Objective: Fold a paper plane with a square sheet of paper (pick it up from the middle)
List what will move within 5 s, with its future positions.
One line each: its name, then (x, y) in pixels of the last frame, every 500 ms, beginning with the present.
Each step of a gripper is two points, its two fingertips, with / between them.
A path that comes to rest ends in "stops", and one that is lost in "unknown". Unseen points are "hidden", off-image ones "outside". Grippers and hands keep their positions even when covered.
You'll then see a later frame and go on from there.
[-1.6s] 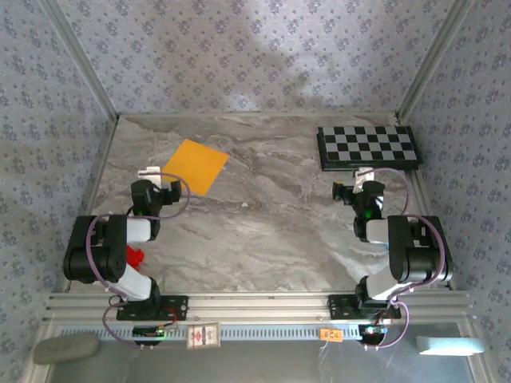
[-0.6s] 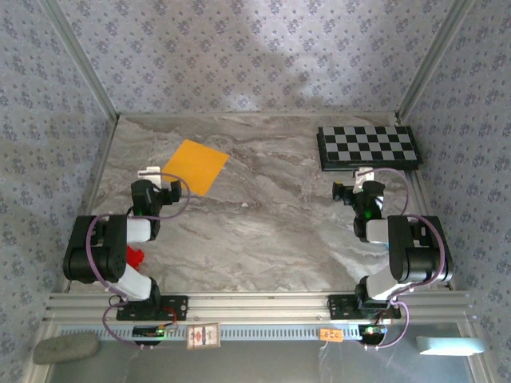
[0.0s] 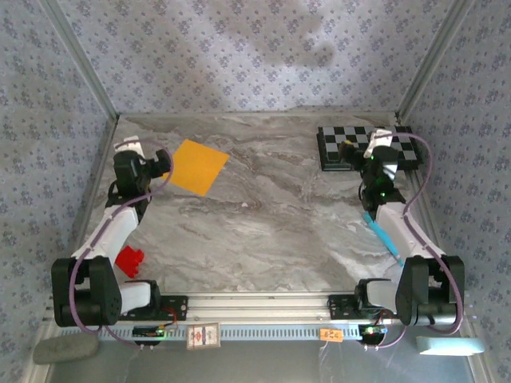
orange square paper sheet: (195, 167) (195, 167) (195, 167) (200, 170) (226, 187) (248, 203) (247, 207) (247, 216) stops
robot's left gripper: (133, 159)/(161, 151) (165, 158)/(187, 146) (178, 156)/(199, 144) (181, 172)/(201, 160) (222, 193)/(245, 192) (225, 196)/(249, 193) (214, 204)/(236, 192) (212, 206)/(233, 192) (217, 212)/(243, 202) (231, 217)/(257, 213) (230, 219)/(255, 217)
robot's right gripper: (349, 143)/(378, 148) (322, 151)/(345, 162) (309, 151)/(331, 161) (300, 153)/(322, 162) (298, 158)/(320, 167) (276, 175)/(289, 179) (250, 178)/(263, 181) (255, 190)/(270, 198) (268, 169)/(289, 184) (296, 174)/(319, 188) (295, 174)/(317, 188)

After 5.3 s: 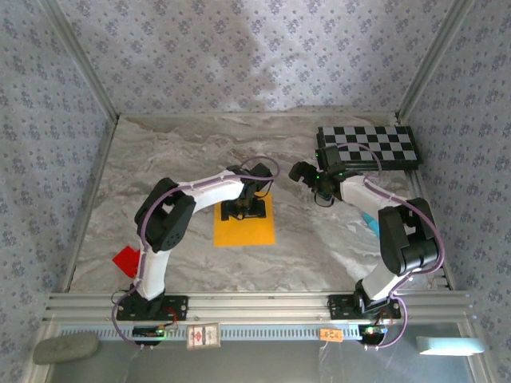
orange square paper sheet: (244, 219) (244, 218) (244, 218) (256, 199) (253, 204) (251, 209) (250, 210) stops
robot's left gripper: (231, 219)/(256, 217) (232, 219)/(255, 217) (236, 217)/(248, 215) (251, 197)/(258, 194) (247, 204)/(252, 202) (242, 209)/(246, 207) (240, 211)/(246, 207) (231, 213)/(242, 208) (231, 214)/(239, 210) stops
robot's right gripper: (295, 175)/(316, 188) (295, 174)/(316, 187) (294, 173)/(314, 187) (290, 167)/(308, 180) (277, 181)/(287, 187) (259, 198)/(261, 199) (257, 205)/(259, 206) (257, 205)/(259, 206) (263, 191)/(266, 193) (273, 195)/(277, 197) (271, 194)/(274, 196)

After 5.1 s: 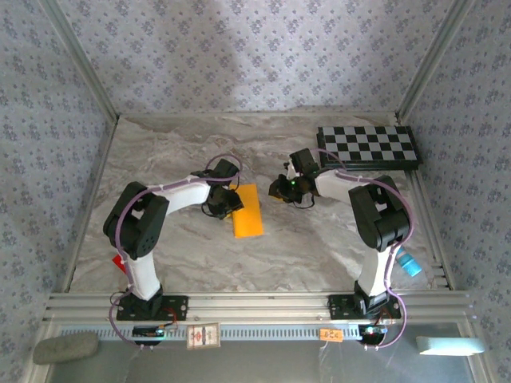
robot's left gripper: (230, 216)/(238, 212) (230, 217)/(238, 212) (230, 217)/(238, 213) (230, 217)/(238, 213) (231, 215)/(239, 211) (232, 199)/(238, 195) (247, 211)/(248, 210) (245, 213)/(245, 213) (225, 213)/(226, 213) (243, 205)/(244, 204) (224, 202)/(225, 201)
robot's right gripper: (270, 194)/(273, 196) (264, 200)/(267, 201) (256, 203)/(259, 204) (253, 203)/(255, 204) (255, 207)/(257, 208) stops

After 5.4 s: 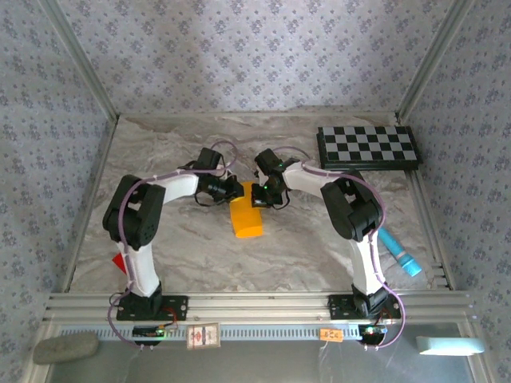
robot's left gripper: (243, 197)/(244, 196) (227, 194)/(228, 194) (239, 188)/(239, 187) (231, 187)/(231, 187) (229, 186)/(230, 186) (239, 212)/(239, 212) (226, 221)/(227, 220) (242, 219)/(243, 219) (232, 226)/(232, 226) (239, 219)/(240, 219) (235, 232)/(235, 232)

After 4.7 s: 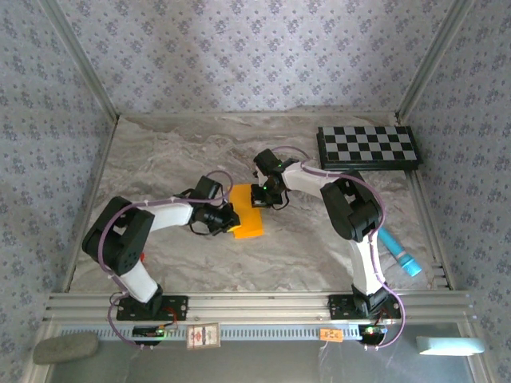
orange square paper sheet: (246, 211) (245, 211) (245, 211) (245, 211) (246, 211) (250, 211) (255, 207) stops
robot's left gripper: (239, 226)/(240, 225) (229, 235)/(229, 235) (243, 229)/(243, 229) (226, 239)/(227, 239) (238, 210)/(238, 209) (242, 208)/(242, 208) (248, 198)/(249, 198) (246, 201)/(248, 200) (244, 211)/(244, 211) stops
robot's right gripper: (258, 210)/(259, 210) (258, 210)/(259, 210) (258, 210)/(259, 210) (258, 210)/(259, 210) (258, 210)/(259, 210) (261, 204)/(262, 205) (261, 198)/(262, 199) (262, 198)/(264, 198) (256, 194)/(257, 194) (241, 193)/(242, 193) (241, 198)/(242, 198)

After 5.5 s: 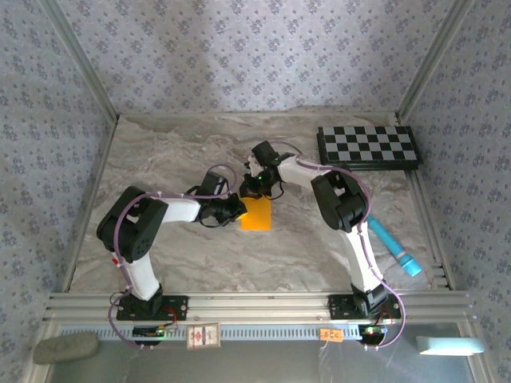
robot's left gripper: (246, 213)/(247, 213) (243, 218)/(244, 217) (243, 218)/(244, 217) (246, 216)/(246, 215) (247, 214)/(248, 214) (239, 233)/(241, 233) (244, 204)/(249, 202) (245, 198)/(248, 197) stops
robot's right gripper: (241, 198)/(242, 198) (242, 191)/(243, 192) (254, 177)/(255, 178) (261, 185)/(264, 186) (256, 199)/(257, 199) (255, 198)/(256, 198) (261, 188)/(268, 191) (273, 207)/(282, 213) (267, 213)/(276, 218) (263, 213)/(271, 219) (268, 215)/(272, 218)

